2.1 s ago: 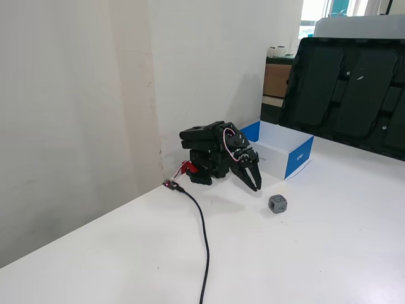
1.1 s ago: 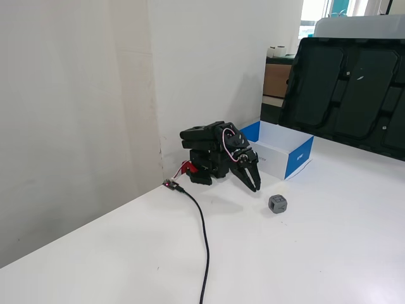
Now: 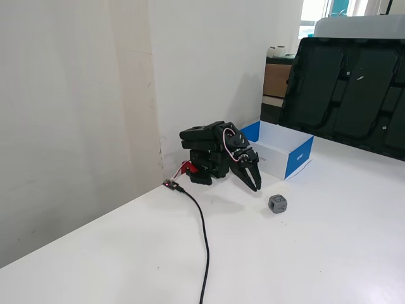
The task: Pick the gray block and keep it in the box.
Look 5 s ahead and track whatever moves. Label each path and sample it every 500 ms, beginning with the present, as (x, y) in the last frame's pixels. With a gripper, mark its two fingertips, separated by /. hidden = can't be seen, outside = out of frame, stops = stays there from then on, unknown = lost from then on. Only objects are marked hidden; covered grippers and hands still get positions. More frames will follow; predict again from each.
gripper: (258, 191)/(258, 191) (258, 190)/(258, 190) (262, 183)/(262, 183) (261, 182)/(261, 181) (263, 180)/(263, 180) (269, 181)/(269, 181) (275, 184)/(280, 185) (278, 190)/(286, 193) (277, 196)/(287, 202) (277, 201)/(288, 208) (275, 206)/(283, 211)

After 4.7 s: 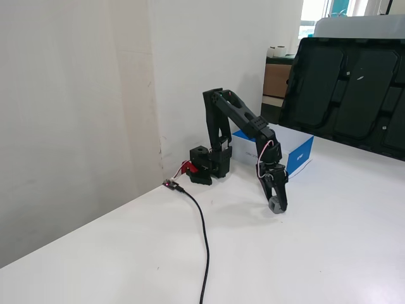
gray block: (277, 205) (277, 203) (282, 199) (299, 157) (297, 125) (282, 128) (283, 155) stops
gripper: (275, 204)/(284, 211) (275, 205)/(281, 210) (280, 201)/(286, 206) (301, 162)/(310, 162) (293, 131)/(301, 127) (278, 135)/(285, 132) (274, 137)/(283, 132) (283, 141)/(283, 141) (268, 168)/(268, 168) (258, 183)/(258, 183) (260, 187)/(260, 187)

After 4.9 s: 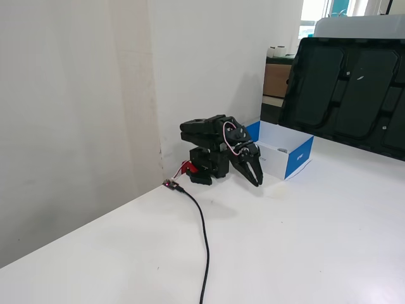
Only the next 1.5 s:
gripper: (260, 185)/(260, 185) (256, 191)/(256, 191) (253, 193)/(253, 193) (253, 193)/(253, 193)

